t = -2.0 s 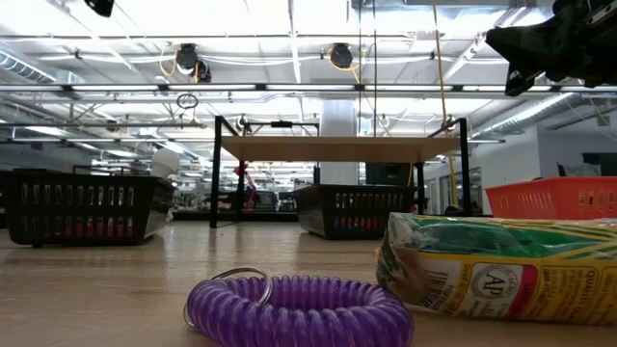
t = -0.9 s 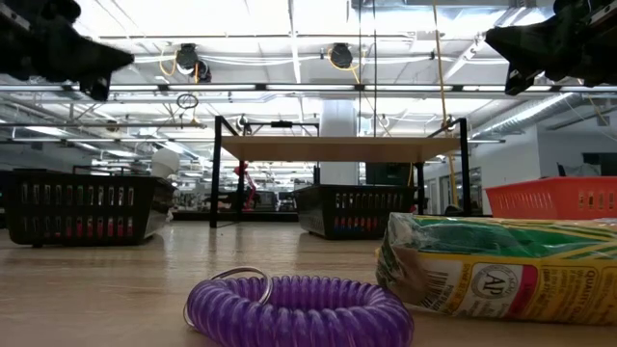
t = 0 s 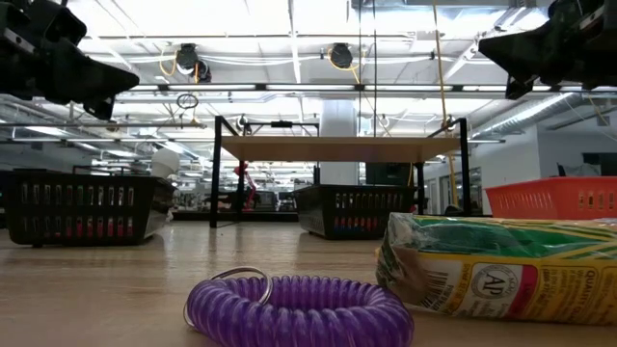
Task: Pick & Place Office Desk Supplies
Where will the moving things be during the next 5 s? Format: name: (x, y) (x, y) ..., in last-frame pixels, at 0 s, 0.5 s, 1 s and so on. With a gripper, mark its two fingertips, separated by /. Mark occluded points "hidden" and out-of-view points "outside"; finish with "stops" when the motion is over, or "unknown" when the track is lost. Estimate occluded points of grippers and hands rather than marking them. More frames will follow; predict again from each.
yellow spiral coil keychain: hidden hidden hidden hidden hidden hidden hidden (466, 120) hidden (490, 6) (487, 35)
robot's left gripper: (137, 82)/(136, 81) (143, 101)/(142, 100) (147, 104)/(146, 103) (147, 103)/(147, 102) (147, 103)/(146, 102) (147, 104)/(146, 103) (147, 105)/(146, 104) (147, 105)/(146, 104) (147, 106)/(146, 105) (151, 108)/(150, 107) (154, 109)/(154, 108)
robot's right gripper: (479, 65)/(479, 66) (474, 58)/(474, 58) (427, 54)/(427, 54) (452, 146)/(434, 150) (480, 232)/(450, 225) (454, 266)/(434, 256) (471, 300)/(455, 294) (459, 81)/(457, 82) outside outside (485, 32)/(485, 32)

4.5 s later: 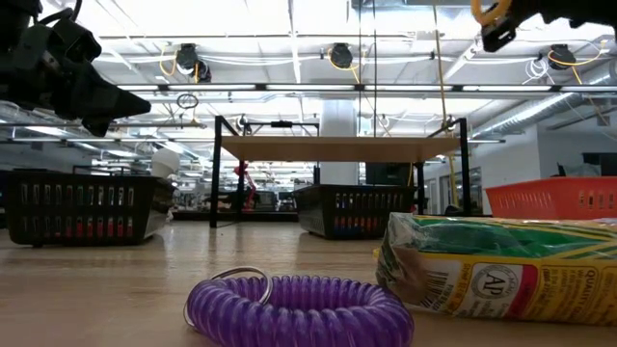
yellow spiral coil keychain: (490, 4) (487, 33) (484, 63) (484, 78) (482, 83) (424, 58) (364, 115) (345, 186) hidden hidden hidden
robot's right gripper: outside (486, 30)/(486, 30) (481, 55)/(481, 55) (481, 74)/(481, 74) (477, 72)/(477, 72) (410, 54)/(410, 54) (348, 118)/(348, 118) (339, 190)/(339, 190) (339, 213)/(339, 213) (336, 180)/(334, 182) outside

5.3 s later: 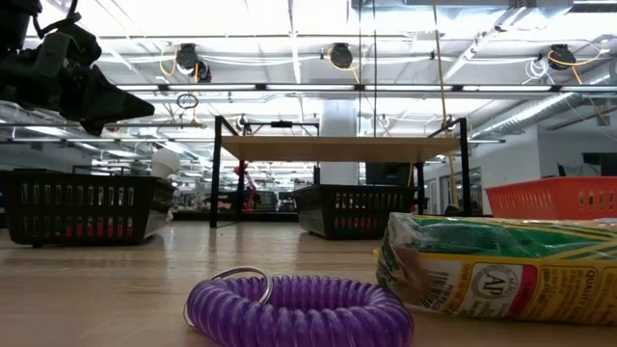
yellow and green wrapped pack: (511, 269) (511, 269) (511, 269) (511, 269) (511, 269) (511, 269) (511, 269) (511, 269) (511, 269) (511, 269) (494, 263)
robot's right gripper: outside outside (505, 16)/(505, 16) (495, 65)/(495, 65) (493, 85)/(493, 85) (497, 82)/(497, 82) (477, 61)/(473, 65) (528, 12)/(490, 57) outside/(494, 208) outside/(480, 263) outside/(479, 308)

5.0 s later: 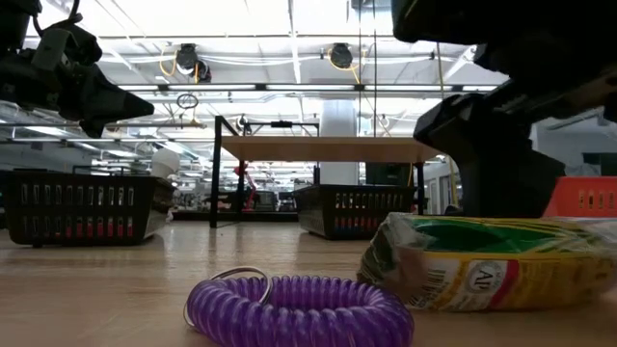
yellow and green wrapped pack: (494, 263) (482, 255) hidden hidden hidden (530, 5) (530, 33) (529, 55) (529, 53) (519, 65) (523, 107)
robot's right gripper: outside/(479, 308) (515, 340)/(471, 317) outside outside outside outside (522, 51)/(511, 58) (522, 72)/(511, 79) (525, 57)/(513, 64) (495, 28)/(489, 33) (527, 120)/(523, 121)

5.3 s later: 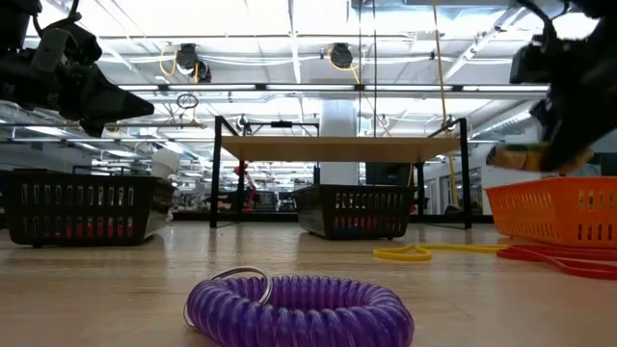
yellow and green wrapped pack: (538, 158) (550, 191) hidden hidden hidden hidden hidden hidden hidden hidden hidden
robot's left gripper: (154, 109)/(154, 108) (154, 109)/(154, 108) (154, 109)/(153, 108) (154, 109)/(154, 108) (154, 109)/(154, 108) (154, 109)/(154, 108) (154, 109)/(153, 107) (151, 109)/(150, 108) (182, 50)/(182, 48) (312, 44)/(311, 42) (389, 149)/(380, 145)
robot's right gripper: (537, 172)/(532, 172) (557, 209)/(553, 209) (560, 210)/(552, 211) (536, 133)/(519, 148) (512, 25)/(511, 26) (516, 43)/(516, 43) (516, 65)/(516, 65) (513, 67)/(513, 67) (513, 67)/(513, 67) (513, 76)/(513, 76) (513, 76)/(513, 76)

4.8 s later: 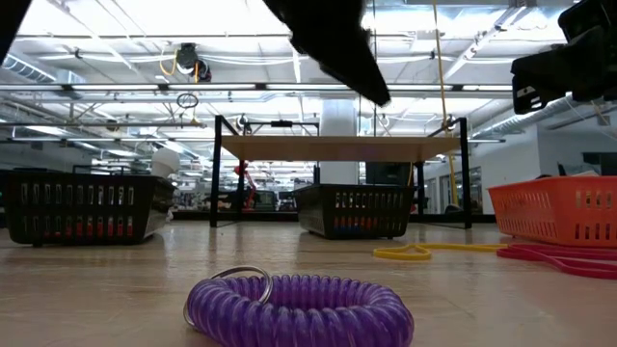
yellow rubber band: (432, 252) (432, 252) (433, 252) (436, 252) (434, 218) (379, 111) (285, 40) (187, 19) (137, 11) (153, 49) (158, 94)
robot's left gripper: (382, 96)/(380, 92) (388, 202)/(362, 209) (404, 227)/(378, 241) (392, 281)/(377, 287) (392, 255)/(392, 255) outside outside outside outside (141, 20)/(141, 20) (136, 49)/(136, 49)

